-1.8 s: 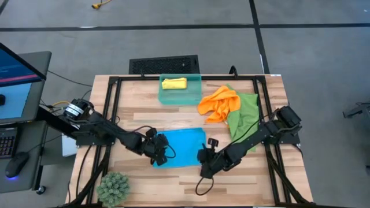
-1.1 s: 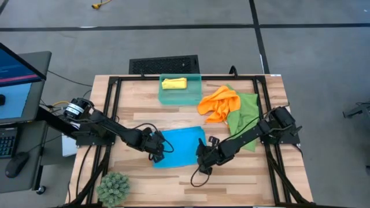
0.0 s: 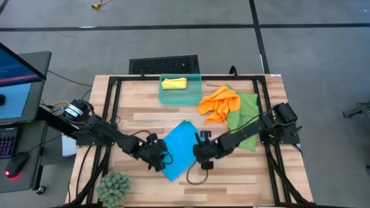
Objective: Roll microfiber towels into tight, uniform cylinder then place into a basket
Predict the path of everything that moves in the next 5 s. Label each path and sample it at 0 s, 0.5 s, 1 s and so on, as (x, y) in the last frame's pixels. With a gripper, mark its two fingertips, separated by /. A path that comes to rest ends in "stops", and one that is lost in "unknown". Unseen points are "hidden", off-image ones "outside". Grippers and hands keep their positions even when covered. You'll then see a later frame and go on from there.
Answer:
robot's left gripper: (167, 151)/(168, 154) (170, 135)/(172, 138) (173, 136)/(174, 139) (172, 143)/(173, 146) (170, 149)/(172, 152) (173, 148)/(174, 152) (172, 156)/(172, 159) (172, 156)/(172, 160) (172, 154)/(173, 162) (175, 163)/(173, 172) (169, 170)/(167, 179)
robot's right gripper: (198, 151)/(198, 149) (187, 160)/(187, 157) (186, 162)/(186, 159) (194, 156)/(194, 153) (200, 152)/(200, 149) (197, 161)/(197, 159) (194, 166)/(194, 163) (196, 166)/(196, 163) (202, 160)/(202, 157) (207, 167)/(207, 164) (199, 171)/(199, 168)

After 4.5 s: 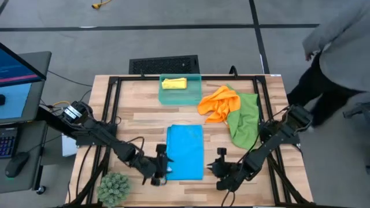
blue microfiber towel: (184, 152) (184, 152) (184, 152) (184, 152) (184, 152) (184, 153) (185, 154) (188, 160) (189, 168) (190, 162) (190, 160)
robot's left gripper: (175, 163)/(173, 172) (169, 170)/(167, 179) (169, 175)/(166, 183) (172, 174)/(170, 181) (170, 172)/(169, 178) (170, 175)/(170, 175) (171, 175)/(171, 175) (171, 183)/(171, 183) (173, 182)/(173, 182) (177, 156)/(177, 157) (178, 150)/(178, 150)
robot's right gripper: (207, 167)/(207, 164) (199, 171)/(199, 168) (199, 177)/(199, 174) (200, 178)/(198, 170) (200, 182)/(198, 175) (201, 180)/(199, 173) (201, 179)/(200, 175) (203, 186)/(203, 186) (202, 186)/(202, 185) (205, 162)/(205, 162) (206, 155)/(207, 155)

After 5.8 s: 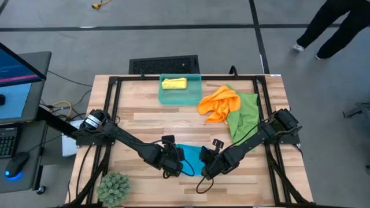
blue microfiber towel: (190, 160) (190, 160) (190, 160) (190, 160) (190, 160) (190, 160) (189, 160) (188, 161) (188, 163) (188, 166) (190, 168)
robot's left gripper: (177, 150)/(178, 157) (178, 157)/(178, 164) (177, 158)/(177, 164) (174, 167)/(172, 174) (173, 165)/(172, 172) (174, 165)/(172, 171) (172, 167)/(172, 171) (171, 170)/(171, 171) (170, 174)/(170, 174) (167, 176)/(167, 176) (166, 176)/(166, 176)
robot's right gripper: (205, 156)/(205, 155) (204, 158)/(206, 153) (208, 158)/(210, 150) (207, 178)/(207, 170) (204, 180)/(203, 172) (204, 179)/(203, 171) (203, 174)/(202, 167) (204, 172)/(203, 167) (204, 177)/(204, 175) (203, 181)/(203, 180) (204, 189)/(204, 189)

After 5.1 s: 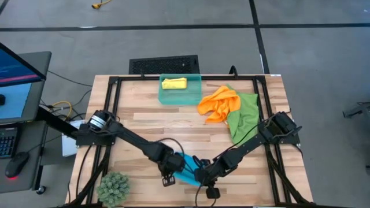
robot's left gripper: (167, 174)/(167, 174) (172, 164)/(172, 164) (171, 157)/(171, 157) (171, 158)/(171, 158) (175, 165)/(175, 165) (175, 167)/(175, 167) (175, 167)/(175, 167) (174, 168)/(174, 169) (173, 170)/(173, 170) (171, 168)/(173, 173) (166, 167)/(166, 175)
robot's right gripper: (204, 189)/(203, 189) (204, 189)/(204, 188) (207, 192)/(206, 189) (212, 191)/(210, 188) (209, 181)/(208, 178) (204, 184)/(203, 179) (205, 187)/(202, 177) (202, 187)/(200, 177) (202, 183)/(202, 181) stops

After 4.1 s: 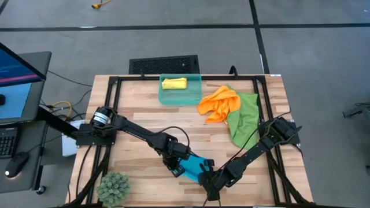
robot's left gripper: (173, 170)/(173, 170) (169, 167)/(171, 173) (167, 168)/(166, 176) (173, 176)/(171, 183) (174, 170)/(173, 176) (177, 163)/(176, 170) (177, 164)/(175, 171) (174, 165)/(174, 167) (174, 170)/(174, 170) (173, 181)/(173, 181) (173, 181)/(173, 182)
robot's right gripper: (202, 183)/(202, 181) (202, 183)/(202, 182) (202, 182)/(202, 182) (201, 182)/(201, 182) (201, 183)/(201, 182) (201, 183)/(201, 182) (201, 183)/(201, 182) (203, 180)/(202, 178) (207, 178)/(207, 176) (211, 177)/(211, 175) (216, 172)/(215, 168)

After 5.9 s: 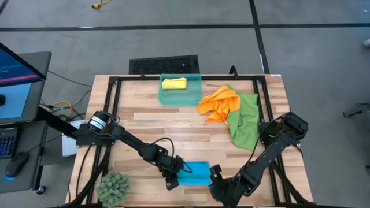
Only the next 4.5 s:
robot's right gripper: (210, 190)/(208, 186) (210, 191)/(206, 184) (209, 185)/(206, 178) (207, 183)/(205, 176) (206, 178)/(206, 178) stops

